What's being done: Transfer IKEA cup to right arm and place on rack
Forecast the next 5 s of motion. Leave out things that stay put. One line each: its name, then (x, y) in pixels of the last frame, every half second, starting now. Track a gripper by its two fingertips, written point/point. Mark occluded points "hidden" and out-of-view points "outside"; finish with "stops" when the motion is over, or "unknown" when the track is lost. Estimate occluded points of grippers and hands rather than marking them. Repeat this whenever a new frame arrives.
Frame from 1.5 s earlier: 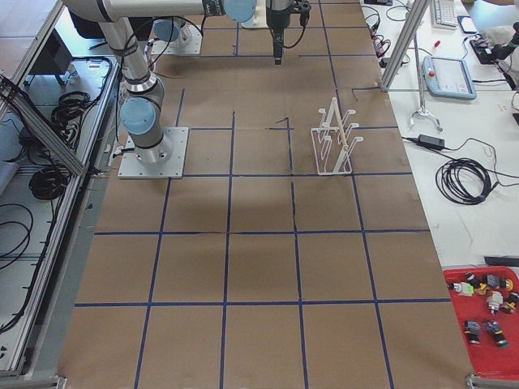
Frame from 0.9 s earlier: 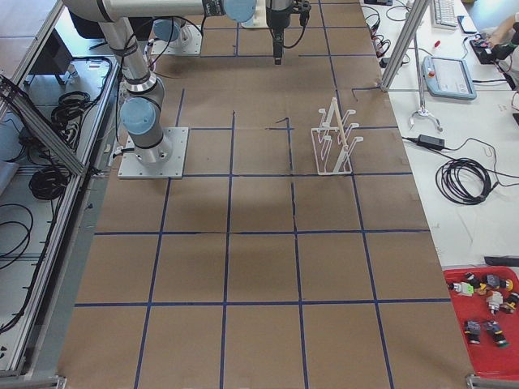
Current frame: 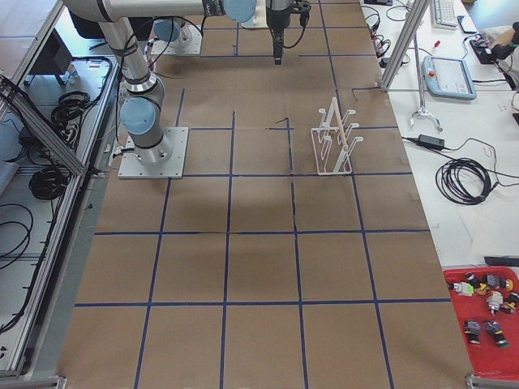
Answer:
robot's left gripper: outside outside outside outside (276, 2)/(276, 11) (276, 10)/(276, 19) (276, 14)/(275, 21) (274, 17)/(274, 20) (270, 13)/(270, 13) outside outside
robot's right gripper: (279, 47)/(278, 64) (279, 48)/(278, 64) (279, 48)/(278, 64) (279, 48)/(278, 64) (286, 48)/(286, 65) (304, 34)/(304, 54) (308, 28)/(304, 50) (308, 12)/(304, 37) (303, 4)/(298, 30) outside/(289, 25) (292, 1)/(288, 25)

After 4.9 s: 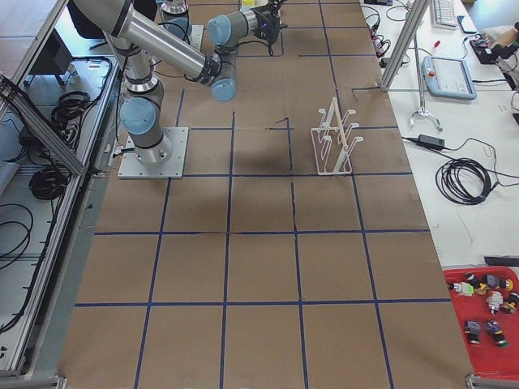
white cup: hidden hidden hidden (309, 3) (302, 8) (295, 13) (289, 18) (290, 19) stops
robot's left gripper: outside outside outside outside (289, 14)/(289, 14) (284, 17)/(284, 17) stops
robot's right gripper: outside/(287, 25) (293, 4)/(289, 29) (295, 5)/(289, 29) (298, 15)/(289, 36) (296, 15)/(286, 35) (296, 20)/(285, 38) (296, 24)/(284, 40) (297, 22)/(284, 37) (299, 19)/(286, 35) (301, 16)/(288, 32) (300, 17)/(289, 31)

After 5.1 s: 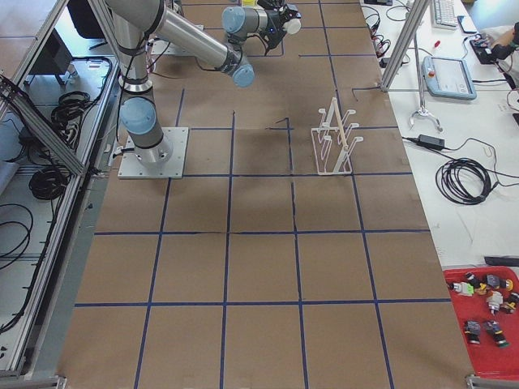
white cup: (291, 22) (291, 22) (291, 22) (298, 26) (309, 32) (320, 38) (337, 54) (351, 71) (364, 89) (363, 103) (354, 114)
robot's left gripper: (283, 19)/(282, 19) (284, 18)/(282, 18) (288, 14)/(276, 14) (296, 3)/(283, 4) outside/(297, 0) outside outside outside outside outside outside/(247, 1)
robot's right gripper: (300, 17)/(290, 31) (300, 17)/(290, 29) (300, 16)/(290, 28) (303, 17)/(294, 29) (316, 19)/(309, 35) (328, 31)/(324, 50) (342, 49)/(341, 67) (363, 64)/(365, 80) (375, 84)/(378, 98) (369, 94)/(372, 107) (364, 97)/(366, 111)

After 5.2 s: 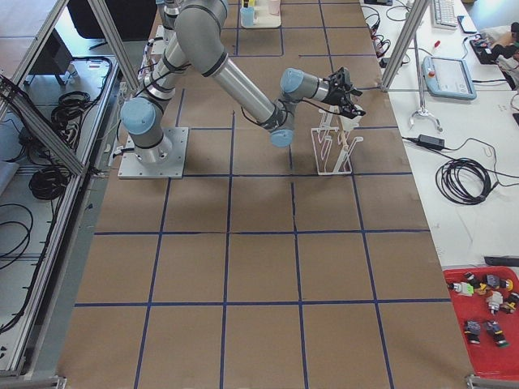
light blue cup: (247, 16) (247, 16) (247, 16) (247, 16) hidden hidden hidden hidden (321, 10) (318, 13) (313, 17)
robot's left gripper: (248, 0)/(247, 9) (248, 11)/(247, 19) (247, 14)/(247, 20) (248, 16)/(248, 16) outside outside outside outside (313, 6)/(313, 6) (310, 14)/(310, 14) (304, 19)/(304, 19)
robot's right gripper: (363, 96)/(365, 113) (364, 89)/(367, 108) (367, 60)/(371, 80) (351, 31)/(352, 55) (331, 19)/(328, 45) (318, 15)/(310, 38) (314, 14)/(306, 35) (314, 15)/(305, 34) (315, 17)/(305, 35) (315, 21)/(305, 38) (315, 21)/(304, 40)

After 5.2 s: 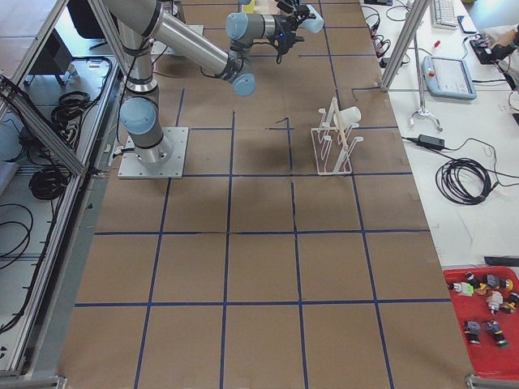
light blue cup: (311, 19) (312, 21) (313, 23) (313, 23) (313, 23) (313, 23) (317, 25) (322, 28) (328, 31) (340, 44) (354, 65)
robot's left gripper: (303, 20)/(303, 20) (303, 20)/(303, 20) (303, 20)/(303, 21) (304, 20)/(303, 20) (304, 20)/(303, 20) (304, 19)/(304, 19) (311, 16)/(303, 18) (312, 7)/(301, 12) outside outside outside
robot's right gripper: (315, 19)/(305, 39) (320, 18)/(309, 38) (320, 17)/(309, 36) (321, 15)/(311, 34) (322, 16)/(312, 33) (322, 17)/(314, 31) (322, 17)/(314, 31) (324, 17)/(316, 31) (337, 22)/(330, 38) (348, 35)/(344, 53) (360, 57)/(359, 75)

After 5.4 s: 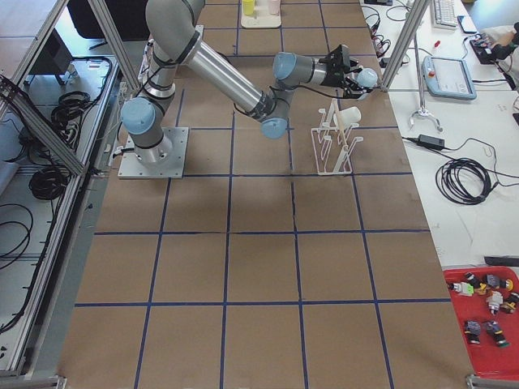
light blue cup: (365, 82) (371, 102) (372, 118) (369, 129) (365, 136) (360, 141) (356, 146) stops
robot's right gripper: (370, 74)/(373, 90) (380, 96)/(384, 111) (379, 111)/(383, 125) (377, 121)/(380, 135) (370, 127)/(373, 141) (368, 122)/(372, 142) (371, 102)/(375, 123) (355, 79)/(357, 101) (321, 75)/(320, 96) (288, 70)/(284, 89) (280, 60)/(277, 76)

